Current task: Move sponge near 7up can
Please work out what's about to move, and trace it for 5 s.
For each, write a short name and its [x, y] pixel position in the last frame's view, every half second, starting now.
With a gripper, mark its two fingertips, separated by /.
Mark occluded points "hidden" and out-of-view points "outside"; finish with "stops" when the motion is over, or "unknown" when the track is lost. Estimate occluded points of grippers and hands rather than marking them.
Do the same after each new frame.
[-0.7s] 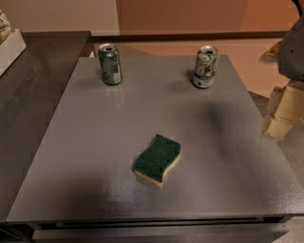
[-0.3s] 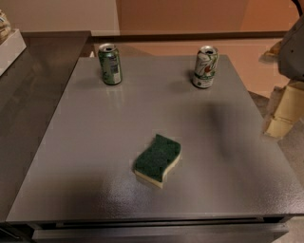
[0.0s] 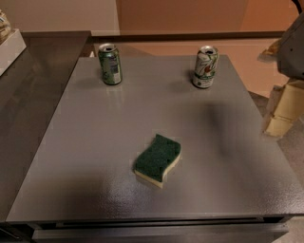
green and yellow sponge: [158, 160] [158, 160] [158, 160] [158, 160] [158, 160] [158, 160] [159, 158] [162, 154] [168, 138] [176, 114] [189, 98]
robot gripper: [269, 138]/[259, 57] [248, 142]/[230, 57] [222, 151]/[193, 69] [194, 162]/[153, 87] [181, 172]/[132, 109] [185, 177]/[134, 118] [183, 173]/[142, 126] [179, 164]/[153, 133] [181, 146]/[164, 122] [189, 122]/[176, 100] [201, 106]/[191, 86]

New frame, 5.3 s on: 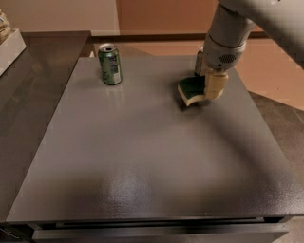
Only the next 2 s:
green and yellow sponge: [199, 90] [212, 92] [220, 94] stops
robot gripper: [210, 98]/[201, 79] [221, 101]/[216, 82] [228, 103]/[224, 84] stops

